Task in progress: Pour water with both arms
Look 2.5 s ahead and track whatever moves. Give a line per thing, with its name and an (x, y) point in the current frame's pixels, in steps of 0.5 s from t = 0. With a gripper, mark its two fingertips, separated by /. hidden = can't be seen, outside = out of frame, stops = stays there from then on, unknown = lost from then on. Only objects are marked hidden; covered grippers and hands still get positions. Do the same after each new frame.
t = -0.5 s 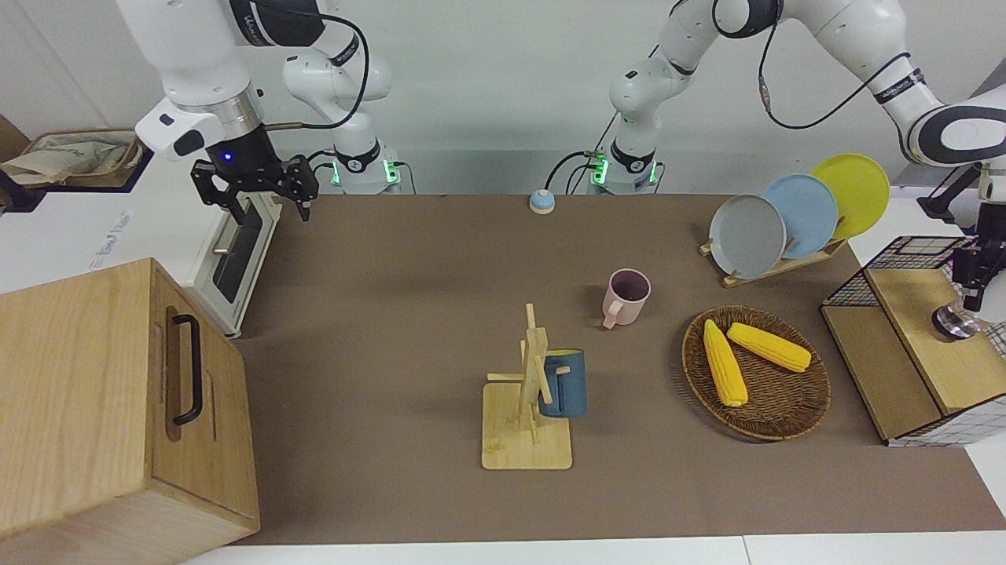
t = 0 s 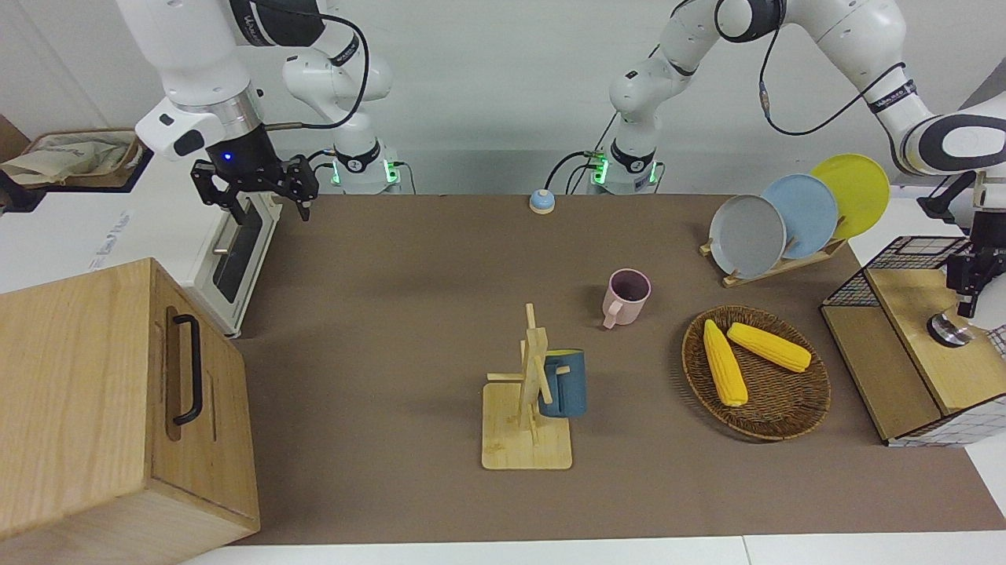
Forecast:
right gripper: (965, 315)/(987, 298) (961, 310)/(986, 289) (945, 280)/(988, 268) (924, 250)/(985, 247) (847, 234)/(905, 232) (806, 226)/(863, 224)

